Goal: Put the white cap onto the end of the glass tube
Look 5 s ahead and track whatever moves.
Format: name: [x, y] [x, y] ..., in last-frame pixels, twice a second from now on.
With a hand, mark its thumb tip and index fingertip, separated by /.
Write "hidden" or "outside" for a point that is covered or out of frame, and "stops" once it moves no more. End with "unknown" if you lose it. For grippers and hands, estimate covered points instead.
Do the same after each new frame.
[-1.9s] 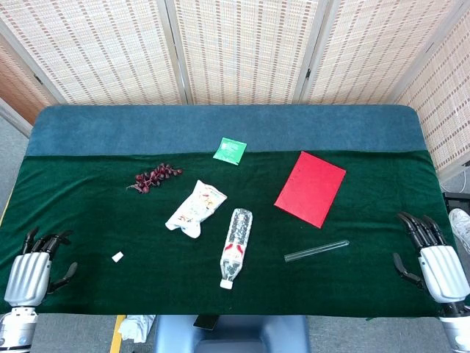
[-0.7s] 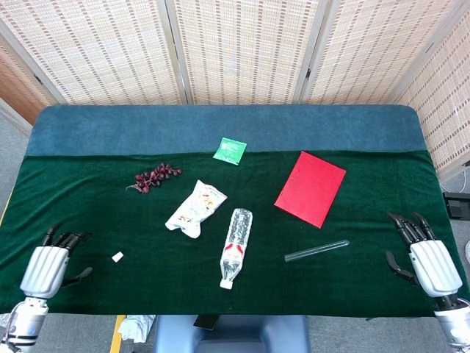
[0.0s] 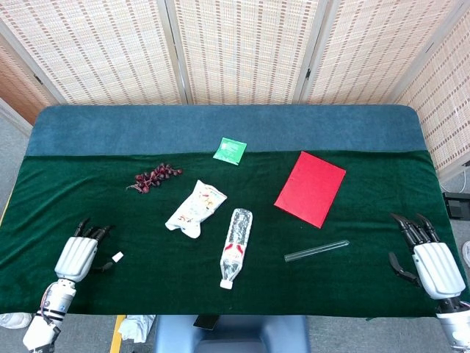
small white cap: [117, 257] [117, 257] [122, 253] [126, 249] [127, 246] [127, 246] [127, 246] [127, 246] [127, 246] [126, 246] [124, 243]
left robot hand: [112, 264]/[112, 227] [112, 262]/[113, 225] [117, 258]/[118, 221] [122, 252]/[126, 214] [122, 249]/[124, 212] [118, 253]/[120, 221] [121, 254]/[123, 238] [124, 253]/[127, 241] [125, 253]/[128, 241] [125, 251]/[127, 241] [122, 247]/[123, 238]

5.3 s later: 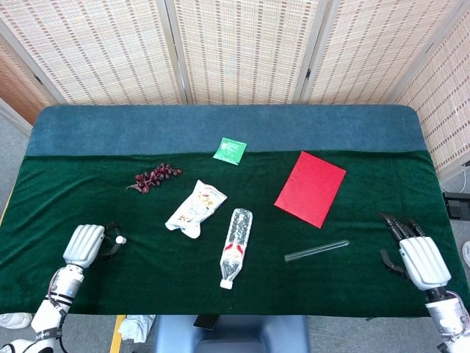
small white cap: [121, 240] [116, 242] [114, 244] [113, 244] [111, 245] [111, 240] [124, 224] [144, 216] [161, 220] [167, 222] [171, 222]
clear glass tube: [316, 251] [316, 251] [316, 251] [316, 251] [316, 251] [313, 246] [288, 235] [252, 229] [221, 228] [210, 226] [209, 224]
left robot hand: [119, 245]/[120, 235] [114, 247]/[114, 236] [111, 249]/[112, 238] [110, 250]/[111, 239] [108, 250]/[109, 240] [108, 245]/[109, 235] [121, 229]/[121, 219] [140, 221]/[141, 211] [156, 225]/[158, 214] [163, 228]/[165, 216] [166, 228]/[168, 216]
right robot hand: [382, 250]/[380, 213] [345, 258]/[334, 232] [326, 260]/[318, 240] [320, 258]/[311, 239] [319, 256]/[313, 242] [315, 251]/[311, 239] [286, 241]/[284, 229] [247, 234]/[246, 222] [221, 233]/[221, 221] [210, 231]/[210, 219] [207, 229]/[207, 218]

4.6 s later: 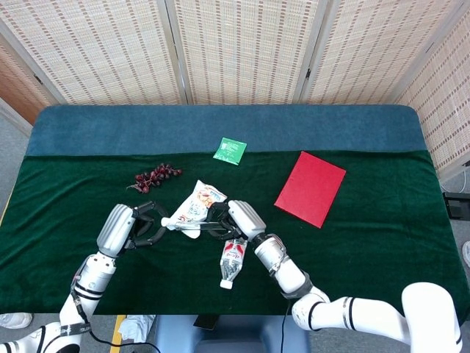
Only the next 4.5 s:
small white cap: [168, 222] [171, 222] [171, 222] [171, 223] [175, 225] [207, 229] [266, 235] [271, 240] [270, 244] [268, 240]
clear glass tube: [209, 226] [209, 224] [207, 224] [206, 224] [210, 223] [242, 225] [300, 230] [304, 235] [302, 239] [300, 236]
left robot hand: [164, 228]/[166, 216] [167, 228]/[169, 216] [167, 228]/[169, 216] [165, 229]/[168, 217] [161, 227]/[163, 206] [144, 221]/[146, 185] [124, 214]/[123, 180] [127, 215]/[126, 181] [125, 216]/[124, 182] [118, 216]/[116, 182]
right robot hand: [209, 231]/[208, 219] [207, 229]/[207, 218] [203, 228]/[203, 217] [200, 229]/[199, 217] [206, 229]/[204, 217] [243, 231]/[241, 219] [302, 235]/[300, 221] [306, 240]/[303, 227] [306, 245]/[302, 232] [316, 233]/[305, 221]

